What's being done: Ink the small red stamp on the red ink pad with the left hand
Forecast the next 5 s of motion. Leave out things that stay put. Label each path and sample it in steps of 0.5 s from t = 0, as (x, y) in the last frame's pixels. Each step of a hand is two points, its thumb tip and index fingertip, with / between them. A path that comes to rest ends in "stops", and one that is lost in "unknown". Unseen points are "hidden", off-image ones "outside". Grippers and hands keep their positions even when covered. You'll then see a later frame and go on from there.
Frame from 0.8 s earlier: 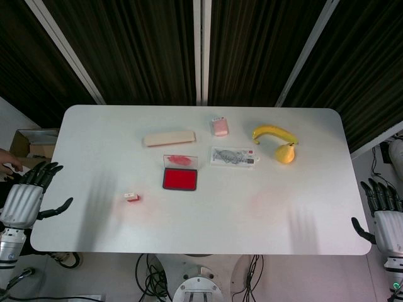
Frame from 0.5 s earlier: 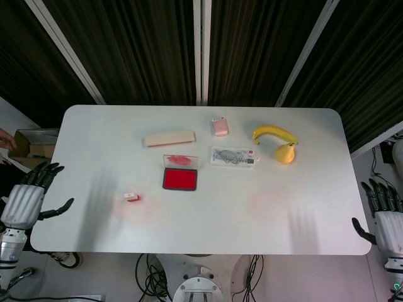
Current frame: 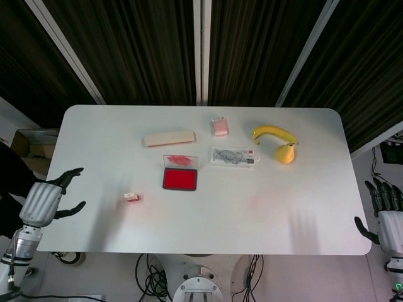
small red and white stamp: (132, 197) (132, 197) (132, 197) (132, 197) (132, 197) (134, 197) (140, 191) (163, 184) (180, 179) stops
left robot hand: (85, 203)/(83, 169) (117, 208)/(123, 184) (127, 205)/(132, 184) (130, 202)/(134, 186) (131, 201)/(133, 189) (133, 200)/(133, 192) (140, 195)/(139, 188) (162, 187)/(162, 180) (179, 182)/(180, 174) stops
right robot hand: (356, 218)/(366, 182) (360, 219)/(370, 182) (364, 219)/(375, 183) (364, 219)/(376, 183) (363, 219)/(374, 183) (363, 219)/(374, 183) (364, 219)/(374, 183) stops

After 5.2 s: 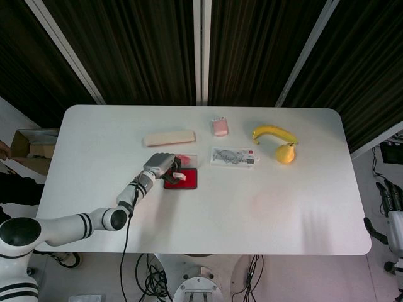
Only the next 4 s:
small red and white stamp: (179, 176) (149, 189) (137, 194) (134, 195) (135, 192) (136, 192) (136, 195) stops
left robot hand: (179, 179)/(179, 171) (148, 192)/(147, 184) (136, 197)/(135, 190) (133, 197)/(133, 190) (131, 194)/(135, 186) (130, 194)/(136, 185) (127, 193)/(134, 186) (109, 190)/(108, 171) (84, 188)/(71, 152)
right robot hand: (365, 218)/(377, 182) (362, 219)/(373, 184) (360, 220)/(369, 184) (359, 221)/(368, 185) (360, 221)/(369, 185) (360, 220)/(369, 184) (361, 220)/(370, 184) (362, 220)/(372, 184) (364, 221)/(373, 184)

